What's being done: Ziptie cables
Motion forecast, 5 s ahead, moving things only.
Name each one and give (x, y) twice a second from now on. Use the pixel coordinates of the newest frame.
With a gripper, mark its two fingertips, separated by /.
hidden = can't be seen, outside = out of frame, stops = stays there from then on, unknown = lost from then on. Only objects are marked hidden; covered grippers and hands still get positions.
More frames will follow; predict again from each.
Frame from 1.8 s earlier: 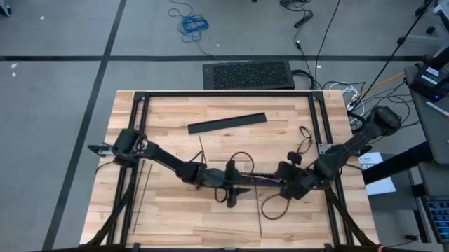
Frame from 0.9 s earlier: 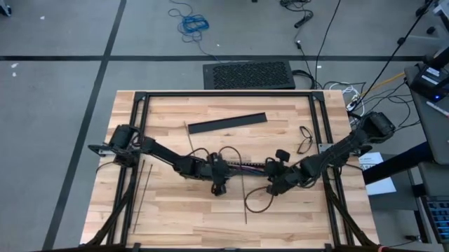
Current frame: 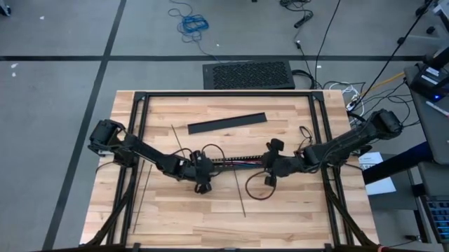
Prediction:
black slotted cable duct: (228, 164) (228, 164) (233, 163) (233, 163) (235, 163) (236, 162) (234, 165) (234, 165) (234, 165) (234, 165) (212, 162)
multicolored cable bundle: (224, 165) (224, 165) (229, 165) (229, 165) (230, 164) (232, 164) (229, 166) (229, 166) (229, 166) (229, 166) (208, 165)
black zip tie: (179, 144) (179, 144) (184, 144) (184, 144) (187, 144) (190, 144) (188, 143) (187, 143) (187, 143) (186, 146) (161, 145)
black zip tie: (239, 193) (239, 193) (246, 193) (246, 193) (248, 192) (249, 191) (247, 195) (247, 195) (247, 195) (246, 193) (222, 190)
robot's left gripper: (212, 167)/(214, 175) (211, 168)/(213, 175) (208, 169)/(210, 176) (209, 169)/(210, 176) (209, 168)/(211, 176) (208, 169)/(210, 176) (207, 168)/(210, 176) (217, 167)/(220, 176) (208, 161)/(211, 170) (187, 157)/(191, 165) (178, 153)/(183, 160)
robot's right gripper: (257, 163)/(257, 160) (263, 164)/(264, 162) (267, 162)/(268, 160) (266, 164)/(266, 162) (272, 158)/(273, 156) (274, 157)/(274, 155) (260, 163)/(260, 160) (269, 160)/(269, 159) (264, 160)/(264, 155) (253, 157)/(253, 156) (228, 157)/(228, 154)

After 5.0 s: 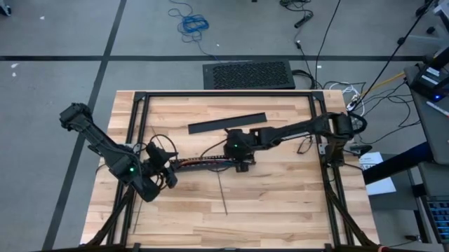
flat black duct cover: (227, 123) (227, 123) (227, 123) (227, 120) (227, 123) (230, 127) (235, 131) (239, 136) (242, 140) (246, 144) (254, 144)
robot's left gripper: (178, 153)/(183, 160) (187, 154)/(191, 161) (204, 145)/(207, 153) (202, 129)/(206, 135) (203, 126)/(207, 132) (214, 124)/(216, 131) (219, 127)/(220, 134) (219, 134)/(219, 134) (221, 130)/(221, 130) (234, 139)/(234, 139) (241, 144)/(241, 144)
robot's right gripper: (228, 157)/(228, 154) (231, 125)/(232, 118) (242, 116)/(242, 110) (245, 120)/(245, 119) (246, 119)/(246, 119) (252, 128)/(252, 128) (251, 132)/(251, 132) (253, 126)/(253, 126) (257, 123)/(258, 120) (260, 142)/(259, 134) (259, 150)/(255, 140)

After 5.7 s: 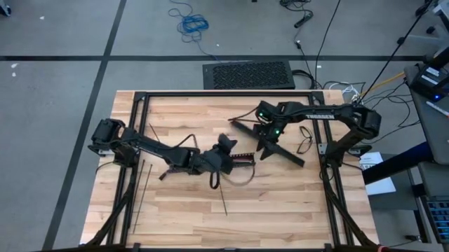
flat black duct cover: (268, 143) (269, 139) (269, 138) (264, 137) (257, 137) (258, 135) (260, 137) (263, 144) (265, 149) (265, 149) (263, 143)
black-framed glasses: (305, 140) (305, 140) (305, 140) (305, 137) (305, 133) stops
robot's left gripper: (237, 140)/(237, 140) (233, 135)/(233, 135) (231, 127)/(231, 129) (229, 120)/(230, 124) (232, 120)/(232, 129) (231, 131)/(231, 135) (232, 130)/(232, 131) (239, 133)/(238, 133) (241, 137)/(241, 137) (241, 137)/(241, 137) (235, 129)/(235, 132)
robot's right gripper: (260, 159)/(256, 152) (262, 140)/(265, 132) (271, 139)/(273, 136) (269, 135)/(269, 135) (264, 133)/(264, 133) (262, 131)/(262, 131) (258, 139)/(258, 138) (260, 145)/(260, 138) (251, 152)/(250, 139) (247, 151)/(247, 139) (248, 148)/(249, 139)

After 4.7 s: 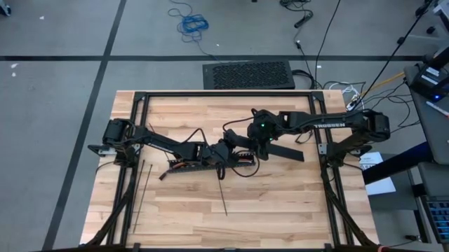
flat black duct cover: (265, 148) (265, 139) (279, 129) (294, 133) (291, 139) (289, 144) (287, 149) (281, 153) (276, 154) stops
robot's left gripper: (241, 137)/(240, 137) (218, 124)/(219, 129) (224, 148)/(226, 157) (238, 157)/(238, 165) (241, 149)/(242, 165) (239, 149)/(241, 163) (228, 158)/(228, 168) stops
robot's right gripper: (248, 149)/(248, 141) (251, 142)/(251, 133) (259, 135)/(259, 126) (276, 138)/(276, 129) (279, 143)/(279, 134) (279, 151)/(277, 141) (270, 156)/(269, 147) (264, 159)/(263, 150) (262, 161)/(261, 152) (261, 161)/(259, 152) (256, 167)/(254, 150)

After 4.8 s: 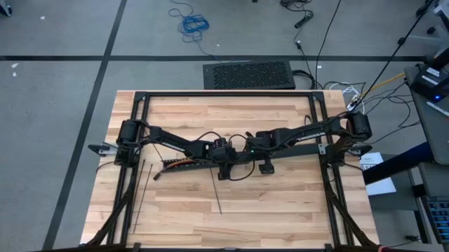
black slotted cable duct: (205, 162) (206, 162) (206, 162) (207, 161) (209, 156) (211, 150) (213, 147) (214, 148) (216, 148) (217, 150) (218, 152)
multicolored cable bundle: (201, 163) (201, 163) (202, 164) (203, 162) (205, 156) (207, 149) (208, 145) (209, 146) (210, 146) (212, 148) (213, 151)
flat black duct cover: (275, 153) (276, 153) (276, 153) (277, 154) (278, 161) (280, 167) (281, 171) (283, 169) (284, 168) stops
black zip tie: (153, 144) (154, 144) (154, 145) (156, 142) (163, 129) (170, 115) (174, 109) (173, 113) (173, 117) stops
black zip tie: (215, 190) (216, 190) (217, 190) (217, 189) (213, 183) (208, 178) (204, 172) (200, 166) (196, 159) (196, 161) (198, 164)
robot's left gripper: (228, 158)/(229, 167) (229, 158)/(229, 167) (229, 158)/(230, 167) (232, 156)/(233, 166) (234, 151)/(236, 162) (216, 142)/(217, 153) (218, 137)/(216, 151) (214, 140)/(212, 152) (217, 147)/(216, 158) (220, 150)/(220, 160) (219, 151)/(219, 161)
robot's right gripper: (260, 166)/(258, 149) (256, 160)/(256, 147) (251, 156)/(251, 156) (246, 157)/(246, 157) (241, 158)/(241, 158) (242, 159)/(242, 159) (244, 161)/(244, 161) (246, 162)/(246, 162) (243, 159)/(243, 159) (246, 150)/(246, 150) (249, 156)/(249, 156)

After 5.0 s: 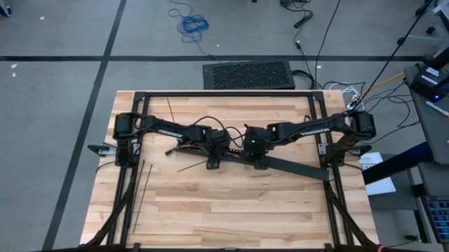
flat black duct cover: (286, 166) (287, 165) (284, 161) (283, 161) (282, 161) (280, 162) (279, 159) (278, 154) (276, 152) (274, 149) (268, 150)
black zip tie: (173, 120) (174, 120) (169, 123) (167, 123) (167, 122) (168, 118) (167, 121) (165, 125) stops
black zip tie: (198, 164) (199, 164) (197, 166) (196, 167) (199, 170) (205, 177) (210, 180) (213, 181) stops
robot's left gripper: (219, 151)/(219, 161) (219, 150)/(220, 160) (216, 150)/(217, 160) (214, 150)/(215, 159) (215, 147)/(216, 159) (227, 144)/(226, 159) (227, 150)/(227, 159) stops
robot's right gripper: (249, 156)/(249, 156) (239, 152)/(239, 152) (250, 154)/(250, 154) (236, 155)/(236, 155) (247, 151)/(247, 151) (246, 154)/(246, 154) (238, 155)/(238, 155) (244, 154)/(244, 154) (232, 155)/(232, 155) (241, 149)/(241, 149) (241, 149)/(241, 149)

